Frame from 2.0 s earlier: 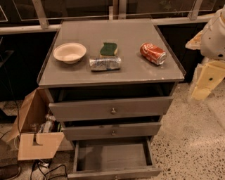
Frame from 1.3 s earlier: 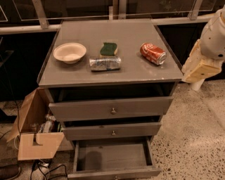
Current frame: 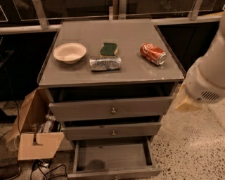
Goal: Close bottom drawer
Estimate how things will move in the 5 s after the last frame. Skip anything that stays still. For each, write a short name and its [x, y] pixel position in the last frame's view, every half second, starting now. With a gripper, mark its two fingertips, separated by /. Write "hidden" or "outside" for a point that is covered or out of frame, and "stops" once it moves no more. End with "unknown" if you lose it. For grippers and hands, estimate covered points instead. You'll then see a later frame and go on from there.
robot gripper with yellow fingers: [174, 104]/[175, 109] [167, 127]/[169, 132] [167, 130]/[168, 135] [163, 143]/[165, 149] [158, 156]/[160, 161] [156, 160]/[158, 165] [152, 168]/[153, 173] [149, 175]/[150, 178] [148, 178]/[149, 179] stops

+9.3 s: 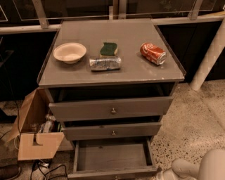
gray wooden drawer with knob: [114, 160] [114, 160] [114, 160] [114, 158] [114, 157] [113, 154] [113, 152] [113, 150] [113, 150] [113, 148] [113, 147]
robot gripper with yellow fingers: [144, 179]/[146, 179] [142, 179]/[143, 179] [140, 178]/[141, 179] [140, 174]/[141, 177] [140, 173]/[140, 176] [139, 170]/[140, 173] [138, 163]/[139, 166] [138, 162]/[138, 164] [137, 159]/[137, 162] [134, 156]/[134, 159] [132, 154]/[132, 157]

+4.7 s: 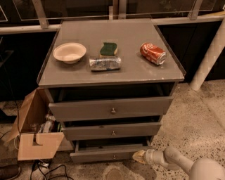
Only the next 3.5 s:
gray wooden drawer with knob: [113, 148] [113, 146] [112, 145] [112, 144] stops
robot gripper with yellow fingers: [133, 155]/[133, 158] [131, 153]/[132, 156] [130, 150]/[130, 153] [129, 149]/[130, 151] [129, 148]/[130, 151] [129, 148]/[130, 150] [130, 148]/[130, 151] [134, 151]/[134, 154]

